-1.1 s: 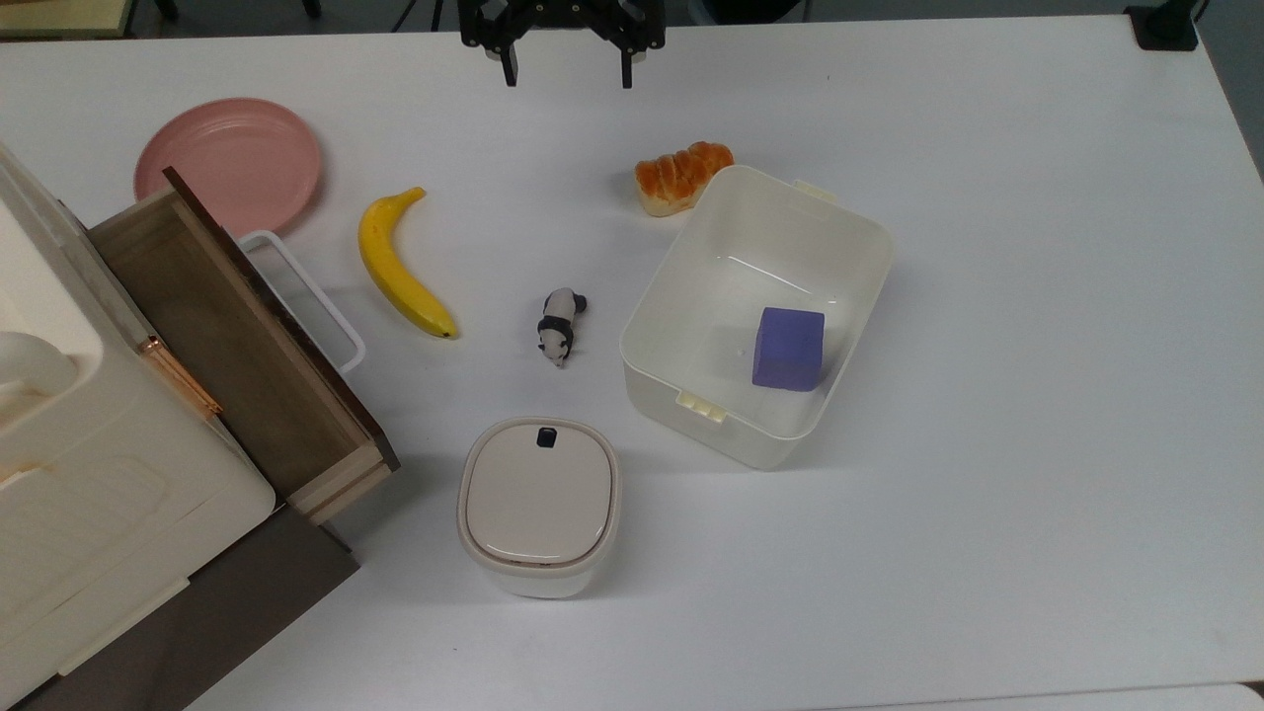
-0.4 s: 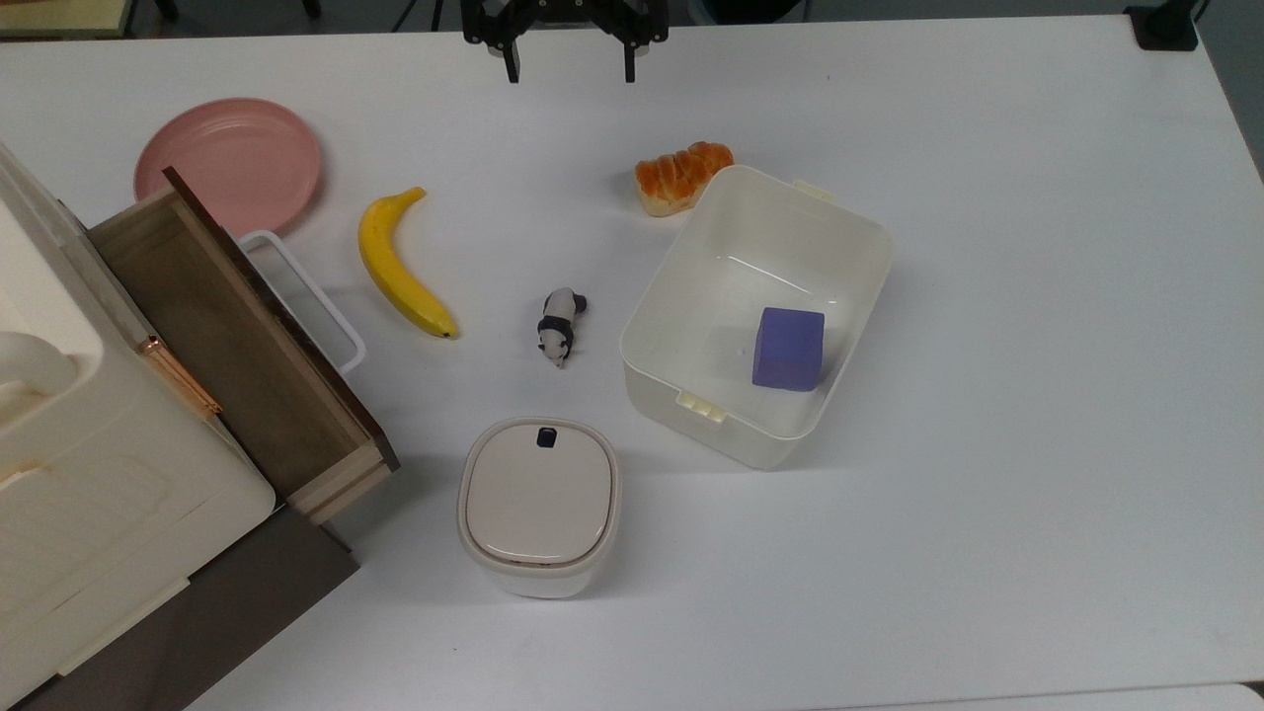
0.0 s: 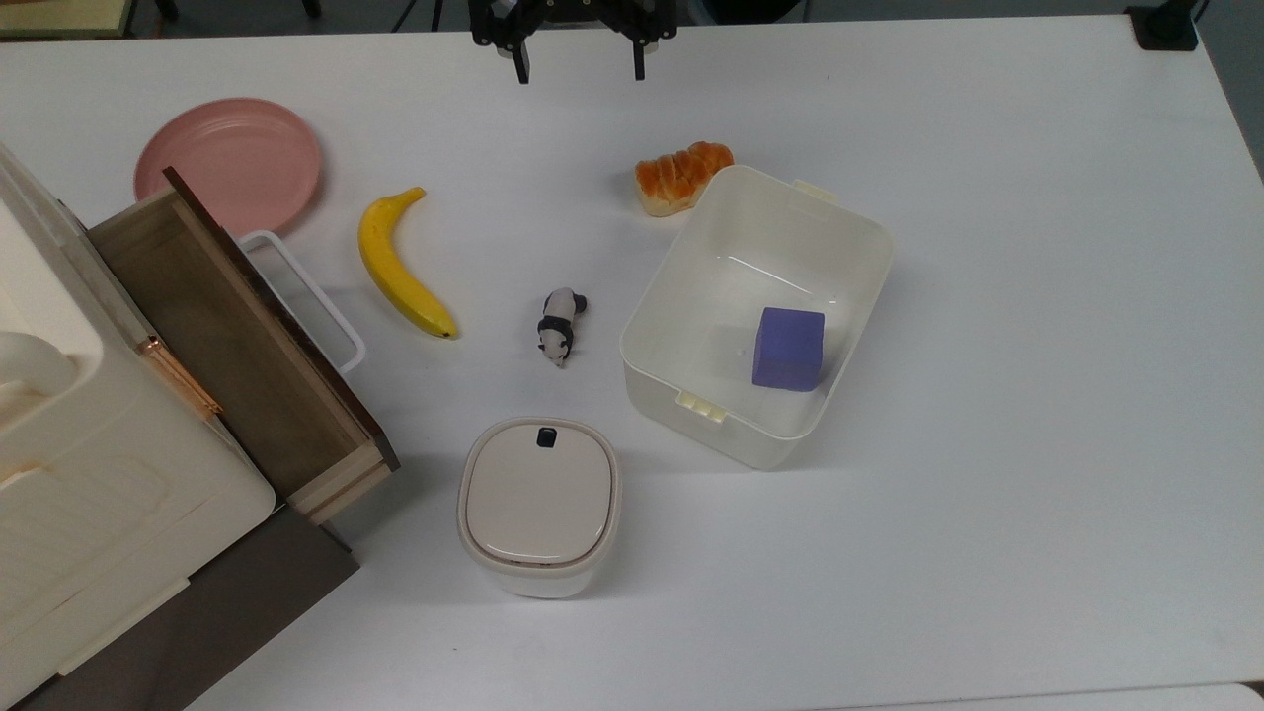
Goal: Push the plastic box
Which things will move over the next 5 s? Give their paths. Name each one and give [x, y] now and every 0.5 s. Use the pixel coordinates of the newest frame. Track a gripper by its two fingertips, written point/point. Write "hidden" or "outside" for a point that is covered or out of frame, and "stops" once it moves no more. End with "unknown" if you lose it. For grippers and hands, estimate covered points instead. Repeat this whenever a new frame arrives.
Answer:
translucent plastic box: [756, 318] [756, 318] [756, 318] [756, 318] [756, 318] [756, 318] [756, 318] [760, 320] [787, 336] [848, 373] [890, 396]
purple cube: [788, 350] [788, 350] [788, 350] [788, 350] [788, 350] [788, 350] [788, 350] [791, 353] [817, 369] [876, 402] [913, 423]
gripper: [529, 75]/[634, 72] [550, 85]/[652, 73] [538, 119]/[626, 83] [547, 160]/[617, 108] [553, 201]/[609, 141] [579, 247]/[629, 187] [602, 271]/[653, 213] [621, 283]/[671, 224] [666, 305]/[711, 244] [727, 359]/[765, 296] [764, 386]/[799, 323]

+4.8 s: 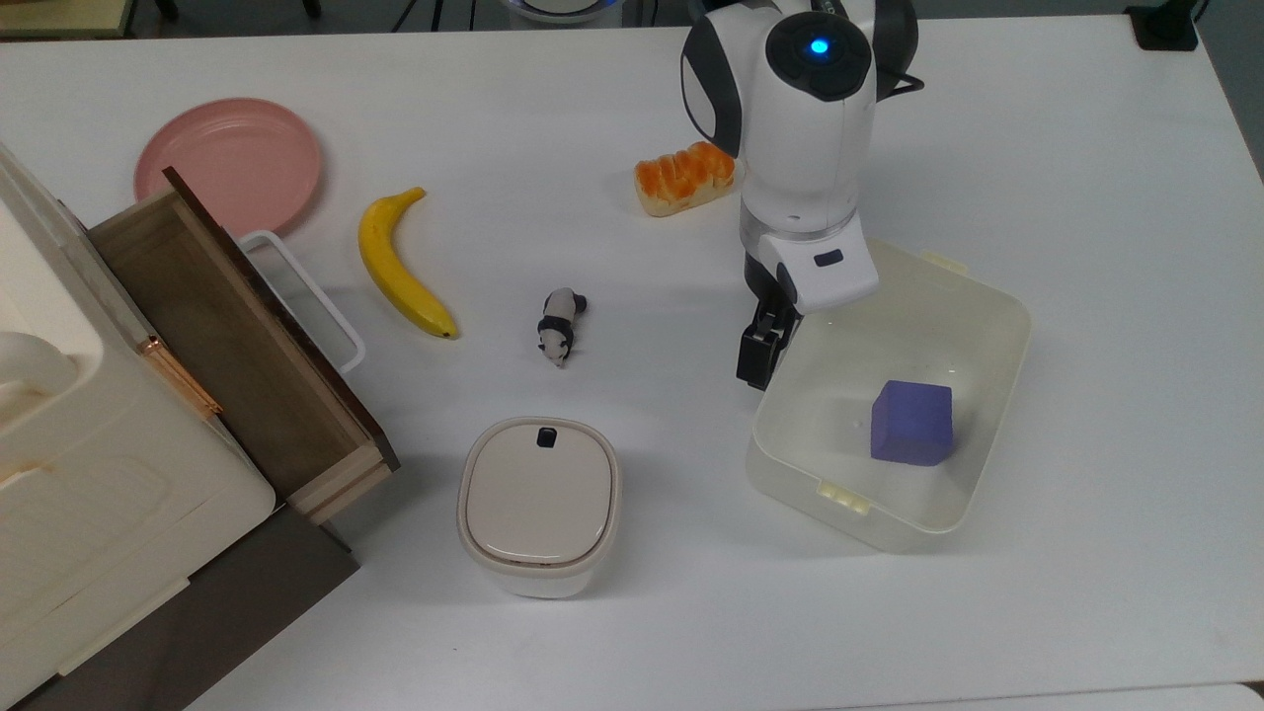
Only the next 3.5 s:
gripper: [762, 386]/[796, 322] [755, 355]/[794, 293] [599, 197]/[659, 137] [455, 111]/[540, 63] [486, 90]/[588, 80] [487, 76]/[591, 78] stops

